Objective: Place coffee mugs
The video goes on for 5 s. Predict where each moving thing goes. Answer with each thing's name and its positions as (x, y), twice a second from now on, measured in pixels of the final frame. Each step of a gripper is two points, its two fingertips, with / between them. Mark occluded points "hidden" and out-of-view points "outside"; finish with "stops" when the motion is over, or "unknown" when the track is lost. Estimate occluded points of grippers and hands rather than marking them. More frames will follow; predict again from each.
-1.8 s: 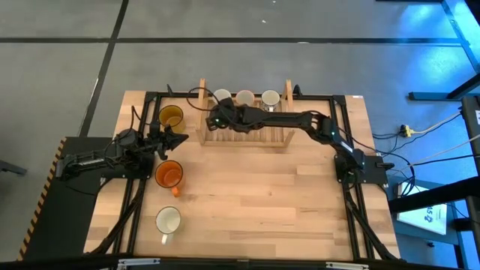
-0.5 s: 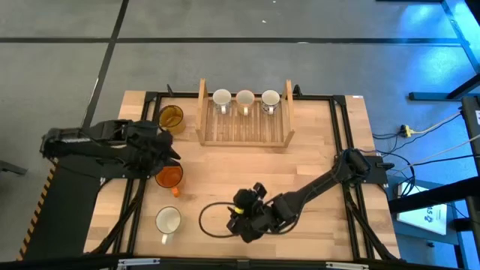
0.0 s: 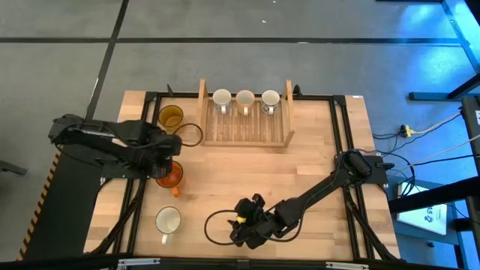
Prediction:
orange mug: (170, 176) (170, 176) (170, 176) (180, 175) (189, 175) (210, 164) (217, 136) (216, 133) stops
robot's left gripper: (167, 158)/(168, 164) (170, 159)/(170, 166) (170, 162)/(170, 166) (172, 165)/(171, 166) (187, 160)/(187, 160) (208, 146)/(208, 147) (216, 122)/(216, 123) (217, 118)/(217, 119) (216, 120)/(216, 120) (218, 116)/(218, 120) (218, 115)/(217, 119)
robot's right gripper: (228, 220)/(235, 210) (229, 223)/(236, 212) (229, 220)/(236, 210) (229, 219)/(236, 209) (240, 189)/(248, 179) (252, 167)/(262, 158) (270, 163)/(278, 155) (273, 173)/(281, 165) stops

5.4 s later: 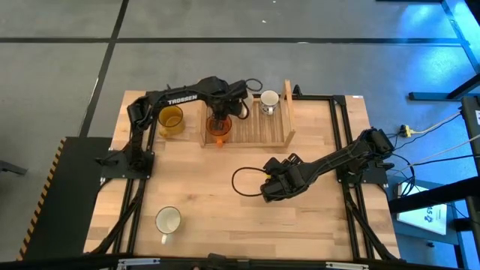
pale yellow mug with white handle: (169, 222) (169, 222) (169, 222) (169, 222) (169, 222) (169, 222) (169, 222) (177, 220) (207, 179) (229, 140) (239, 126)
robot's left gripper: (222, 112)/(222, 116) (226, 114)/(226, 119) (196, 134)/(196, 139) (169, 169)/(168, 174) (169, 196)/(167, 202) (173, 205)/(172, 210) (175, 205)/(174, 211) (180, 206)/(180, 207) (213, 167)/(213, 167) (225, 120)/(225, 121) (238, 115)/(238, 115)
robot's right gripper: (271, 175)/(279, 167) (270, 175)/(278, 167) (252, 184)/(258, 174) (226, 189)/(232, 180) (224, 194)/(230, 186) (231, 203)/(236, 193) (233, 205)/(238, 195) (244, 209)/(248, 197) (266, 205)/(272, 194) (277, 202)/(285, 194) (276, 202)/(283, 196)

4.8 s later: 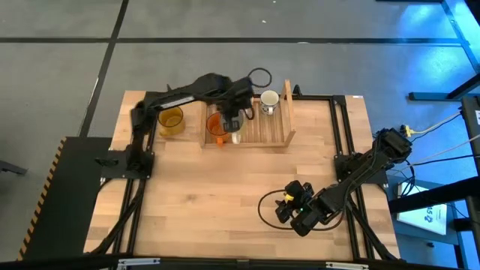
robot's left gripper: (233, 114)/(233, 114) (239, 119)/(240, 119) (245, 117)/(245, 118) (241, 120)/(241, 121) (243, 120)/(243, 122) (243, 114)/(244, 119) (240, 105)/(241, 111) (202, 95)/(204, 100) (177, 114)/(179, 119) (175, 122)/(177, 126) (173, 126)/(176, 130)

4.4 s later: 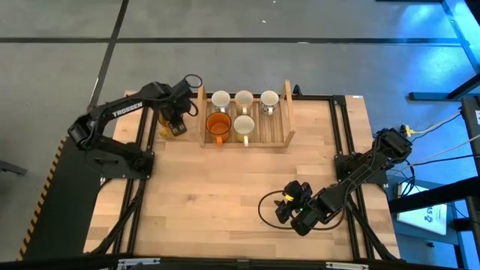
mustard yellow mug: (172, 121) (170, 122) (168, 124) (169, 135) (173, 158) (195, 184) (221, 188) (233, 185) stops
robot's left gripper: (175, 121)/(177, 125) (174, 126)/(176, 130) (174, 127)/(174, 128) (168, 137)/(168, 137) (174, 162)/(174, 163) (197, 190)/(197, 191) (228, 195)/(228, 196) (236, 193)/(237, 197) (236, 192)/(237, 199) (215, 176)/(214, 183) (217, 176)/(217, 182)
robot's right gripper: (275, 202)/(282, 195) (275, 201)/(282, 195) (274, 202)/(281, 195) (274, 202)/(281, 195) (274, 204)/(282, 196) (274, 204)/(282, 197) (275, 204)/(282, 197) (275, 204)/(282, 197) (273, 206)/(280, 198) (249, 205)/(254, 198) (244, 196)/(250, 190)

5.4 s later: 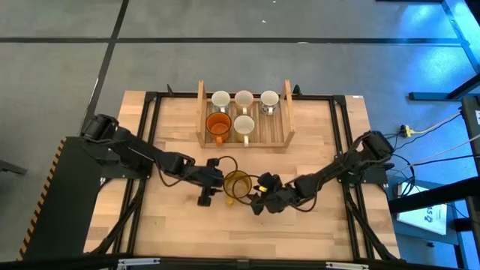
mustard yellow mug: (237, 185) (241, 185) (241, 185) (240, 184) (239, 183) (236, 186) (236, 186) (236, 186) (236, 185) (239, 183) (254, 170)
robot's left gripper: (224, 186)/(223, 192) (227, 192)/(226, 198) (211, 196)/(211, 202) (198, 194)/(197, 200) (197, 194)/(195, 200) (197, 194)/(195, 200) (197, 194)/(195, 200) (197, 193)/(195, 199) (197, 192)/(196, 199) (197, 193)/(196, 199) (190, 199)/(188, 204)
robot's right gripper: (246, 194)/(253, 187) (262, 184)/(269, 176) (259, 222)/(262, 211) (238, 212)/(246, 203) (240, 202)/(248, 195) (246, 198)/(255, 191) (255, 198)/(263, 189) (257, 196)/(262, 186) (248, 197)/(252, 187) (249, 193)/(250, 190) (266, 182)/(268, 180)

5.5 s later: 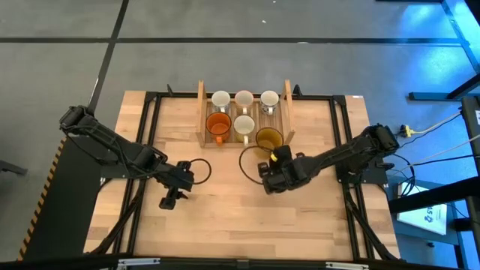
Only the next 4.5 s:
mustard yellow mug: (269, 143) (269, 130) stops
robot's left gripper: (189, 192)/(187, 198) (189, 192)/(187, 198) (190, 191)/(188, 198) (190, 192)/(188, 198) (190, 192)/(188, 198) (191, 196)/(188, 202) (194, 192)/(190, 198) (200, 162)/(199, 168) (198, 161)/(196, 168) (188, 156)/(186, 163)
robot's right gripper: (271, 157)/(274, 157) (270, 144)/(273, 144) (271, 141)/(274, 141) (270, 140)/(273, 140) (266, 143)/(276, 143) (255, 160)/(264, 156) (261, 171)/(262, 169) (283, 164)/(283, 164) (299, 162)/(299, 162) (304, 161)/(304, 161)

